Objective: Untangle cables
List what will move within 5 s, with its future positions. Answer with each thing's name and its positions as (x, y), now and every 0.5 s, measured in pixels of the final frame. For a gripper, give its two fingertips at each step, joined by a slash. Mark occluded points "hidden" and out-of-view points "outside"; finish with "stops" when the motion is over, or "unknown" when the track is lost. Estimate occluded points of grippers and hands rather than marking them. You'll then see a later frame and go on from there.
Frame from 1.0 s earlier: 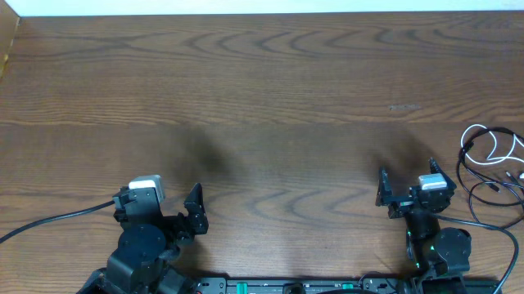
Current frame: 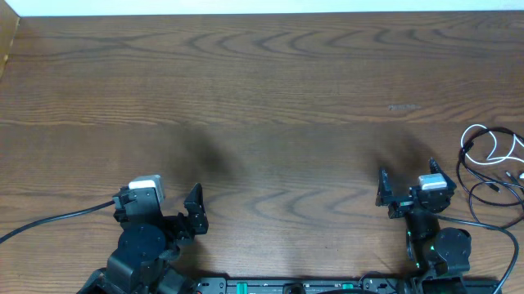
robot's left gripper: (152, 189)/(199, 186) (152, 189)/(199, 186) (136, 196)/(181, 184) (115, 180)/(152, 160) (131, 164)/(168, 152) (156, 167)/(197, 165) stops

